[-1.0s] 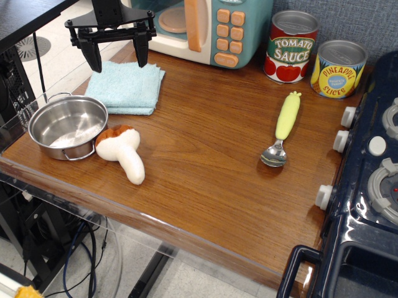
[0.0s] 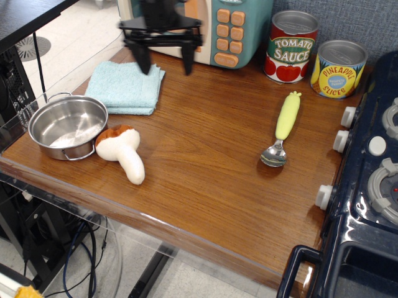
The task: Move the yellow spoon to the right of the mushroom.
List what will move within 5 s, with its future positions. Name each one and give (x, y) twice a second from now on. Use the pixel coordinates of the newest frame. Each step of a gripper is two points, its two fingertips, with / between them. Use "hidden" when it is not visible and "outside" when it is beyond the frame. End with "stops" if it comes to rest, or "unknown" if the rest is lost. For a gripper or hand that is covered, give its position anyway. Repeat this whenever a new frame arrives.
spoon with yellow handle: (283, 129) (283, 129) (283, 129) (283, 129) (283, 129) (282, 130) (269, 119) (271, 93) (258, 127) (237, 157) (225, 179)
black robot gripper: (146, 73)/(188, 74) (199, 78)/(242, 81) (237, 92)/(280, 97) (257, 107)/(296, 113) (264, 122)/(297, 127) (271, 123)/(295, 127) (261, 112)/(284, 118) (254, 84)/(282, 85) (230, 118)/(257, 110) (208, 150)/(232, 137) (202, 179)/(224, 165)

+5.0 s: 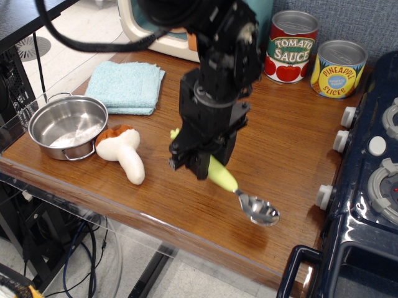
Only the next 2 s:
spoon with yellow handle: (225, 179) (228, 195) (231, 204) stops
black robot gripper: (202, 179)/(224, 165) (205, 194)/(226, 180) (206, 201)/(230, 185) (202, 192)/(235, 174) (200, 187)/(238, 168)

